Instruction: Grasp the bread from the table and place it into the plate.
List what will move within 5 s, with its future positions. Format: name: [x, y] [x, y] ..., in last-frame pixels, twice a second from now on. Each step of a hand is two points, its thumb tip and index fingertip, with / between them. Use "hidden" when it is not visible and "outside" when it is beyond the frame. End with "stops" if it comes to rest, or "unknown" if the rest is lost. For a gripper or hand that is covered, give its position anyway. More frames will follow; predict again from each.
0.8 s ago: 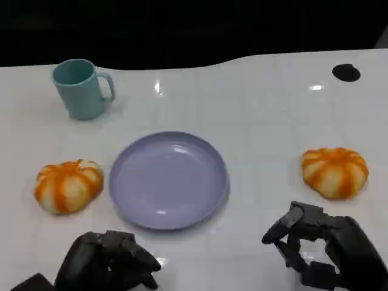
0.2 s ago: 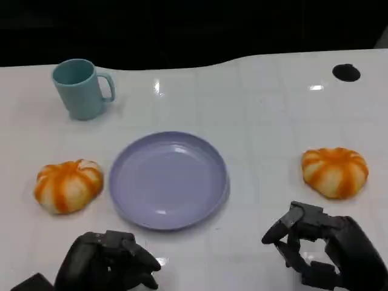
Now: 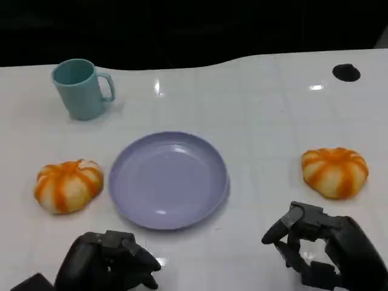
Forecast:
orange striped bread: [335, 173] [335, 173] [335, 173] [335, 173] [334, 173] [331, 172] [328, 171] [297, 162] [258, 152] [213, 155] [175, 164]
right robot hand: [275, 242]/[263, 242] [275, 233]/[263, 227] [298, 218]/[283, 184] [319, 205]/[303, 148] [333, 200]/[315, 139] [334, 196]/[315, 149] [334, 192]/[315, 159] [309, 185]/[288, 159] [278, 178]/[253, 158] [238, 180]/[211, 165] [200, 189]/[171, 170]

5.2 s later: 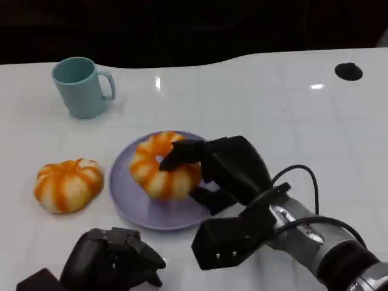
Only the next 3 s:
orange striped bread: [166, 165] [159, 191] [158, 196] stops
right robot hand: [190, 193]/[160, 168] [185, 198]/[159, 150] [206, 208]/[186, 151] [245, 220]/[226, 183] [268, 228]/[250, 210] [276, 234]/[261, 224] [285, 239]/[271, 237]

